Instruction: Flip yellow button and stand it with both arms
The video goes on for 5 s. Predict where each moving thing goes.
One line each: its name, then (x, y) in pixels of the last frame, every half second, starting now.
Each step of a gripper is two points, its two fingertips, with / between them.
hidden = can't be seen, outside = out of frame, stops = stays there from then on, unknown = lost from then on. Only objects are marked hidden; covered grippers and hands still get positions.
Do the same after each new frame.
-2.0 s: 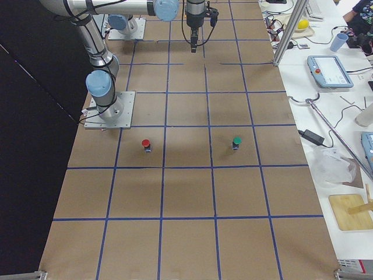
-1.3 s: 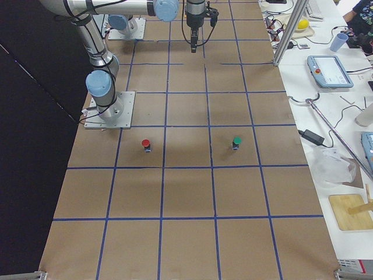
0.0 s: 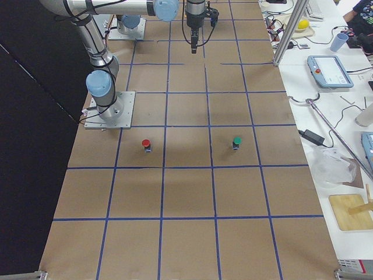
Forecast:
robot's left gripper: outside (188, 0)/(189, 6) (188, 6)/(187, 12) (188, 7)/(187, 13) (188, 8)/(188, 10) (191, 6)/(190, 8) (197, 14)/(197, 14) (199, 13)/(199, 11) (195, 7)/(196, 2) (193, 4)/outside (193, 1)/outside
robot's right gripper: (194, 42)/(193, 53) (194, 43)/(193, 54) (192, 43)/(191, 54) (194, 41)/(190, 52) (195, 39)/(187, 50) (197, 33)/(184, 42) (195, 26)/(179, 33) (198, 17)/(182, 24) (206, 16)/(189, 20) (206, 15)/(189, 18) (201, 9)/(183, 11)

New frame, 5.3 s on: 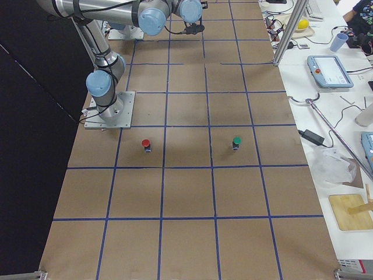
robot's left gripper: (192, 2)/outside (191, 2)/outside (191, 2)/outside (191, 1)/outside (192, 0)/outside outside outside (192, 2)/outside (191, 4)/outside (197, 3)/outside outside
robot's right gripper: (200, 6)/(182, 9) (204, 4)/(187, 8) (205, 4)/(188, 8) (203, 3)/(185, 7) (201, 3)/(185, 6) (196, 2)/(189, 4) (196, 2)/(189, 4) (197, 3)/(190, 4) (198, 9)/(192, 10) (201, 29)/(195, 33) (200, 57)/(196, 62)

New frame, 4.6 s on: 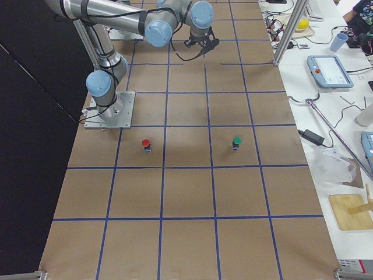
yellow push button: hidden hidden (206, 85) (204, 101) (202, 118) (201, 129) (199, 133) (197, 138) (194, 142) stops
robot's left gripper: (197, 1)/outside outside outside outside stops
robot's right gripper: (200, 38)/(194, 42) (202, 63)/(199, 69) (214, 86)/(213, 91) (211, 111)/(211, 117) (204, 120)/(205, 126) (202, 125)/(203, 131) (203, 132)/(204, 139) (199, 138)/(199, 144) (196, 137)/(196, 143) (196, 136)/(196, 144) (195, 133)/(196, 146)

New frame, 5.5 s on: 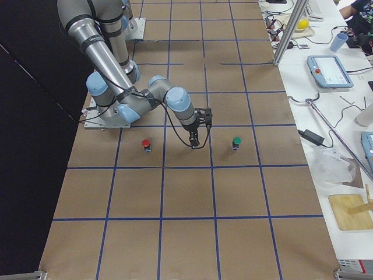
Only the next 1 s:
robot's right gripper: (197, 126)/(198, 143) (207, 92)/(206, 108) (202, 53)/(200, 66)

